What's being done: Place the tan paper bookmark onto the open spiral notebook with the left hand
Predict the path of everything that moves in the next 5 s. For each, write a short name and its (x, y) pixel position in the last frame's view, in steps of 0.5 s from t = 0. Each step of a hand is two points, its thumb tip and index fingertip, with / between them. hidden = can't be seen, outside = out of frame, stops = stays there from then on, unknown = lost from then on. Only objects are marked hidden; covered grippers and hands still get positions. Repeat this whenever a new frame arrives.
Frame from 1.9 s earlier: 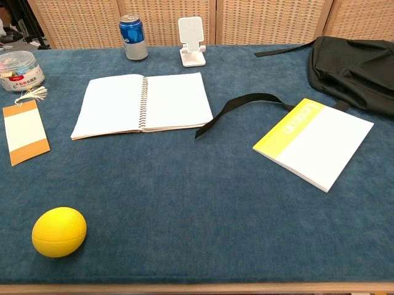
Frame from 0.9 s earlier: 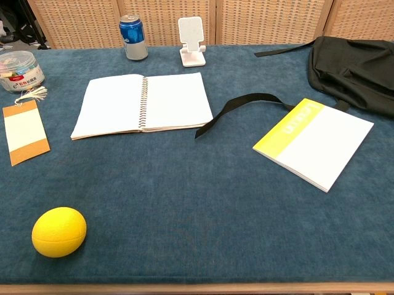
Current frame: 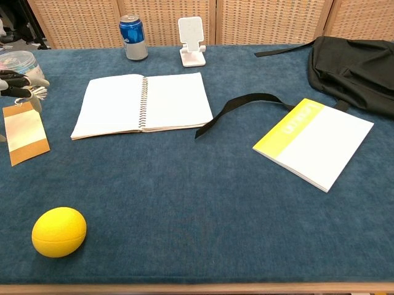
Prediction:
tan paper bookmark: (25, 131) (25, 131) (25, 131) (25, 131) (24, 128) (35, 79) (97, 43) (137, 73) (150, 90) (156, 97) (157, 98)
five-fingered robot hand: (6, 140)/(40, 112) (2, 143)/(38, 118) (5, 145)/(43, 121) (8, 146)/(45, 124) (11, 139)/(43, 120) (25, 91)/(55, 72) (87, 54)/(115, 36) (127, 84)/(153, 68) (139, 98)/(165, 85) (144, 104)/(172, 92) (144, 104)/(172, 93)

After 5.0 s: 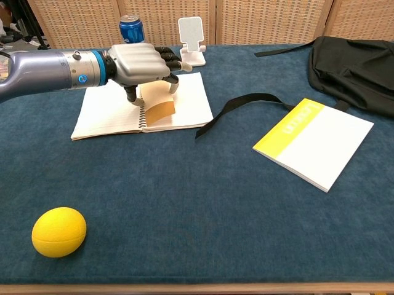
five-fingered robot hand: (144, 104)/(172, 93) (147, 105)/(188, 82) (148, 98)/(188, 69) (132, 106)/(167, 97) (129, 121)/(161, 111) (131, 130)/(163, 122) (127, 133)/(159, 123) (126, 135)/(158, 124) (126, 132)/(159, 121) (109, 119)/(146, 89) (86, 107)/(127, 47)

